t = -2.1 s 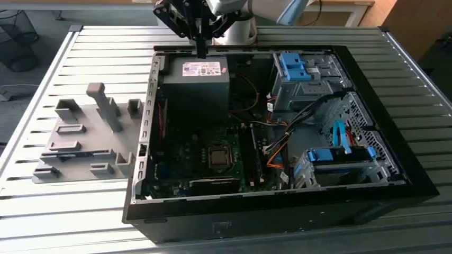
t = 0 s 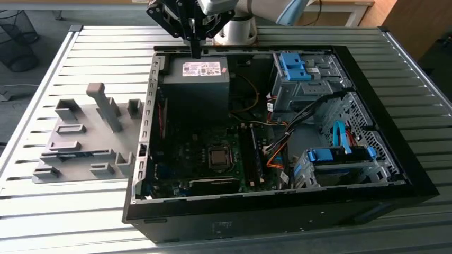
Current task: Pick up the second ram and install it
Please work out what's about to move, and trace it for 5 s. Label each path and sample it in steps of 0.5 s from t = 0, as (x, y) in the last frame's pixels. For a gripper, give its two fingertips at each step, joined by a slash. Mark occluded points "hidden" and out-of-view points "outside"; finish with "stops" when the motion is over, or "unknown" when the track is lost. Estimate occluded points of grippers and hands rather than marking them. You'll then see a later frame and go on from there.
gripper: (197, 58)/(196, 58) (195, 59)/(195, 59) (193, 59)/(193, 59) (191, 59)/(191, 59) (189, 59)/(189, 59) (189, 59)/(189, 59) (188, 59)/(188, 59) (187, 59)/(187, 59) (185, 59)/(185, 59) stops

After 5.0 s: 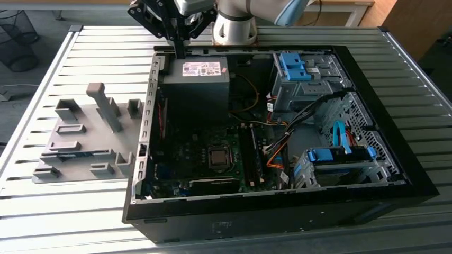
gripper: (182, 59)/(182, 59) (181, 59)/(181, 59) (180, 59)/(180, 59) (179, 59)/(179, 59) (179, 59)/(178, 59) (178, 59)/(178, 59) (177, 59)/(177, 59) stops

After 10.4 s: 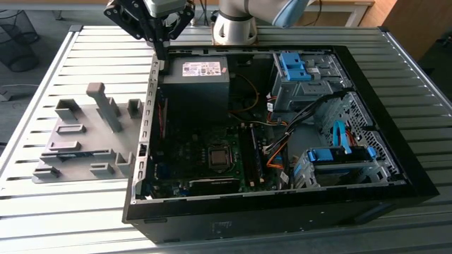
gripper: (164, 60)/(164, 60) (163, 60)/(163, 60) (162, 60)/(162, 60) (161, 60)/(161, 60) (159, 60)/(159, 60) (158, 60)/(158, 60) (157, 60)/(157, 60) (156, 60)/(156, 60) (154, 60)/(154, 60) stops

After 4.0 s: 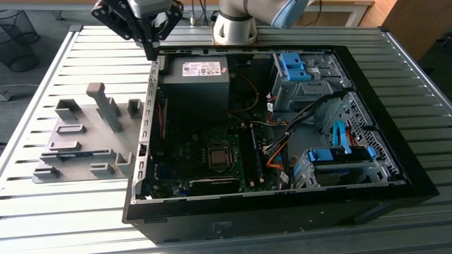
gripper: (154, 60)/(154, 60) (153, 60)/(153, 60) (152, 61)/(152, 61) (151, 61)/(150, 61) (149, 61)/(149, 61) (148, 61)/(148, 61) (147, 61)/(146, 61) (145, 61)/(145, 61) (144, 61)/(144, 61) stops

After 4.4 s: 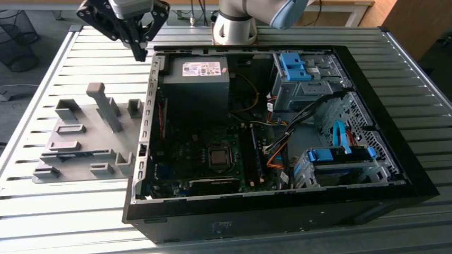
gripper: (143, 61)/(143, 61) (142, 61)/(141, 61) (140, 61)/(140, 61) (138, 61)/(138, 61) (133, 61)/(133, 61) (128, 61)/(128, 61) (123, 62)/(123, 62) (118, 62)/(118, 62) (114, 62)/(114, 62) (109, 62)/(109, 62) (105, 62)/(105, 62)

